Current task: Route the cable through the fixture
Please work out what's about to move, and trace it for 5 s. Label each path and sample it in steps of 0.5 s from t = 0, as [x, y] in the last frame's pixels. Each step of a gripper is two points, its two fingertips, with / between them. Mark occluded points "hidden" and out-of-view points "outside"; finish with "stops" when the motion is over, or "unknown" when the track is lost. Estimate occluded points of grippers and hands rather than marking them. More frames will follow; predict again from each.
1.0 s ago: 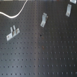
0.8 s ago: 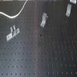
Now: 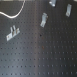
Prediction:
white cable: [15, 16] [16, 16] [16, 16] [17, 15] [18, 14] [18, 14] [19, 13] [19, 13] [20, 12] stops
robot gripper: outside outside outside outside outside [67, 5]/[68, 4] [67, 5]/[68, 4] [66, 6]/[67, 5] [64, 7]/[66, 6] [65, 6]/[66, 6] [66, 6]/[67, 5]

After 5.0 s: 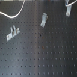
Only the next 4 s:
white cable: [20, 12] [20, 12] [20, 12] [20, 12] [20, 12] [21, 11] [21, 10] [22, 9] [22, 7]
robot gripper: [66, 6]/[67, 5] [68, 5]/[69, 5] [69, 5]/[71, 5] [69, 6]/[70, 5] [68, 6]/[70, 6] [66, 7]/[67, 6] [64, 7]/[65, 6] [62, 7]/[63, 7] [57, 7]/[58, 6]

